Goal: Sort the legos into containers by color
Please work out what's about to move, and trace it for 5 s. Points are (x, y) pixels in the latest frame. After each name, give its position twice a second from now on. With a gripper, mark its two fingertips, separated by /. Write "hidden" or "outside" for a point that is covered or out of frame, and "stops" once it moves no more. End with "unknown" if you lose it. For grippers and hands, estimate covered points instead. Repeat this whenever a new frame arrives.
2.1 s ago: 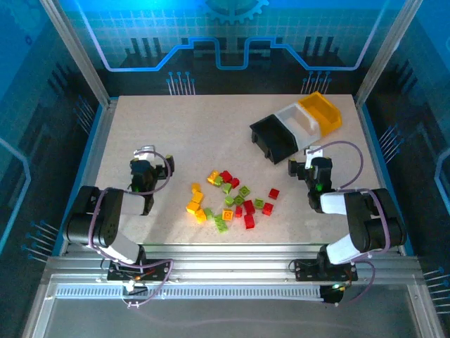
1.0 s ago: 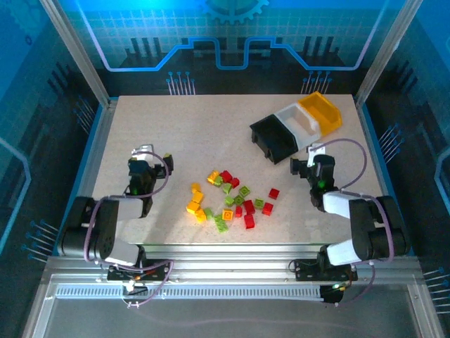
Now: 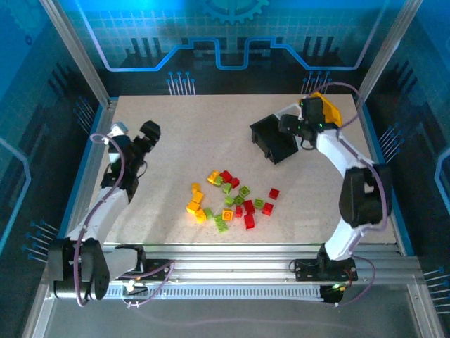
black bin: (274, 139) (271, 136) (255, 133) (225, 136) (206, 143) (200, 148) stops
white bin: (298, 126) (298, 127) (285, 130) (255, 132) (237, 140) (232, 147) stops
yellow bin: (321, 113) (323, 118) (315, 125) (285, 129) (268, 139) (263, 147) stops
robot's left gripper: (140, 140)/(153, 124) (165, 151)/(181, 138) (168, 155)/(185, 142) (166, 156)/(182, 143) (164, 157)/(181, 144) (162, 158)/(179, 145) (162, 159)/(179, 146) (162, 158)/(179, 145) (176, 169)/(193, 158) (184, 174)/(202, 164) (185, 175)/(203, 165)
robot's right gripper: (285, 124)/(306, 128) (282, 129)/(294, 130) (273, 131)/(276, 131) (234, 132)/(238, 132) (221, 141)/(225, 141) (213, 149)/(217, 149) (209, 151)/(218, 151) (210, 143)/(231, 142) (249, 185)/(271, 183) (260, 204)/(280, 203) (266, 208)/(278, 209)

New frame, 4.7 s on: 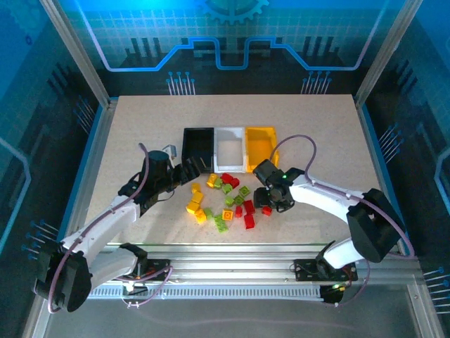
red lego brick: (267, 209) (272, 211) hidden hidden hidden hidden (261, 143) stops
yellow lego brick: (198, 197) (198, 197) (198, 197) (198, 197) hidden hidden hidden hidden (197, 146) hidden (195, 149)
robot's left gripper: (184, 174)/(202, 164) (185, 175)/(203, 165) (185, 178)/(202, 168) (176, 182)/(195, 171) (183, 193)/(202, 188) (184, 194)/(204, 195) (191, 195)/(201, 197) (190, 176)/(198, 175) (189, 142)/(197, 141) (183, 140)/(206, 134) (187, 160)/(212, 157)
robot's right gripper: (260, 203)/(277, 203) (269, 209)/(276, 209) (262, 157)/(269, 158) (253, 143)/(266, 144) (249, 147)/(266, 148) (252, 161)/(268, 161) (258, 157)/(275, 159) (259, 158)/(275, 160) (260, 160)/(276, 162) (257, 173)/(274, 174) (251, 194)/(269, 196)

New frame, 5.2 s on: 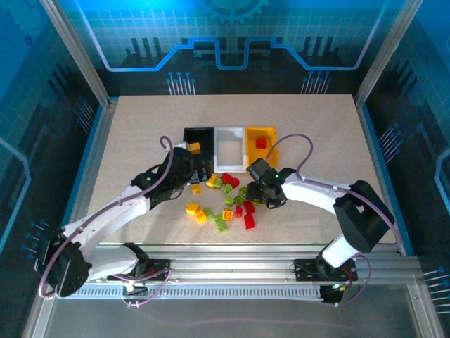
red lego brick: hidden hidden (274, 192) (274, 192) (274, 192) (274, 192) (274, 194) hidden (254, 153) (254, 153) hidden
green lego brick: (257, 201) (260, 198) hidden (223, 151) stops
robot's left gripper: (181, 170)/(206, 166) (178, 172)/(203, 168) (176, 177)/(200, 172) (177, 185)/(200, 179) (177, 186)/(201, 181) (180, 187)/(203, 182) (180, 188)/(203, 182) (181, 189)/(204, 183) (179, 191)/(203, 186) (180, 198)/(203, 194) (187, 187)/(204, 186)
robot's right gripper: (252, 195)/(269, 198) (259, 198)/(266, 200) (237, 160)/(244, 160) (220, 148)/(234, 146) (238, 159)/(256, 158) (266, 186)/(284, 190) (270, 190)/(278, 192) (261, 149)/(269, 150) (256, 143)/(270, 144) (253, 148)/(269, 149) (255, 151)/(270, 152)

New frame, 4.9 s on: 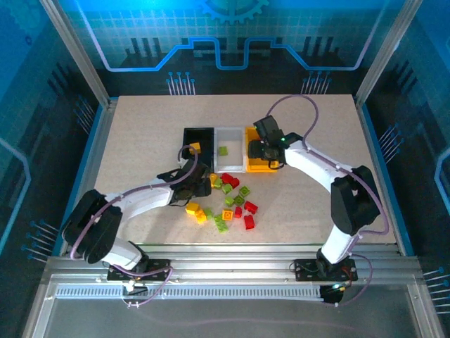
robot's left gripper: (186, 188)/(205, 186) (190, 188)/(198, 188) (187, 169)/(194, 168) (188, 143)/(195, 140) (187, 143)/(206, 137) (191, 158)/(214, 152) (185, 172)/(209, 167) (185, 174)/(208, 168) (181, 178)/(204, 172) (177, 184)/(200, 178) (176, 184)/(199, 178)
robot's right gripper: (254, 151)/(270, 152) (256, 149)/(272, 150) (258, 151)/(273, 153) (259, 158)/(275, 160) (247, 177)/(265, 176) (236, 186)/(253, 183) (245, 190)/(259, 187) (250, 192)/(260, 191) (241, 165)/(248, 164) (221, 148)/(229, 146) (227, 152)/(243, 149)

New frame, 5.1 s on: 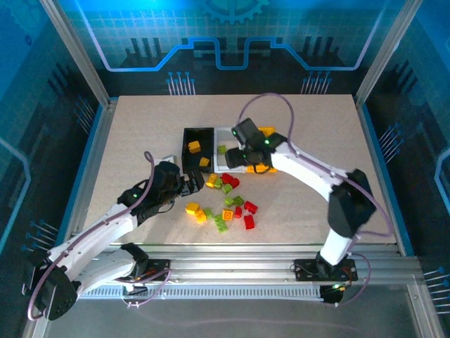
red lego brick: (251, 207) (251, 207) (252, 208) (256, 205) hidden (260, 148) hidden hidden hidden (260, 148) (260, 148)
yellow lego brick: (193, 208) (193, 208) (193, 208) (193, 208) (193, 208) (193, 208) (192, 208) (192, 209) (192, 209) hidden (204, 147)
robot's left gripper: (176, 184)/(199, 177) (175, 185)/(197, 177) (174, 186)/(197, 178) (174, 186)/(197, 179) (175, 188)/(198, 180) (177, 193)/(200, 186) (180, 207)/(201, 201) (182, 210)/(196, 208) (185, 191)/(196, 189) (188, 139)/(198, 136) (185, 139)/(204, 132)
robot's right gripper: (232, 160)/(249, 156) (244, 203)/(260, 196) (247, 207)/(254, 204) (261, 183)/(266, 182) (257, 140)/(263, 140) (254, 143)/(270, 143) (249, 157)/(264, 156) (250, 155)/(266, 154) (251, 155)/(266, 155) (252, 159)/(267, 159) (251, 160)/(268, 159)

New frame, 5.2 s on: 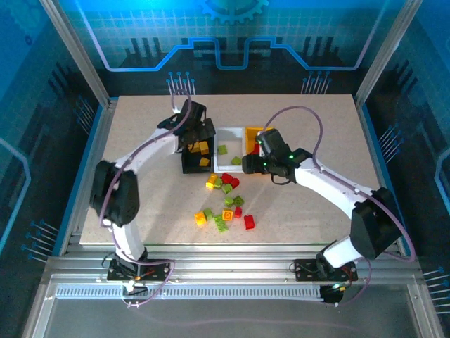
green lego brick: (229, 201) hidden hidden hidden hidden (222, 158) stops
robot's left gripper: (184, 137)/(207, 129) (190, 170)/(214, 165) (173, 188)/(196, 181) (171, 189)/(195, 182) (172, 189)/(195, 183) (175, 196)/(198, 191) (188, 220)/(210, 223) (187, 223)/(205, 225) (192, 215)/(204, 216) (189, 198)/(199, 199) (191, 148)/(201, 146)
robot's right gripper: (247, 164)/(265, 163) (228, 199)/(241, 193) (223, 201)/(232, 196) (226, 194)/(231, 192) (226, 147)/(231, 146) (222, 147)/(238, 143) (231, 157)/(248, 154) (234, 156)/(250, 154) (234, 153)/(250, 151) (235, 154)/(251, 152) (241, 158)/(257, 156)

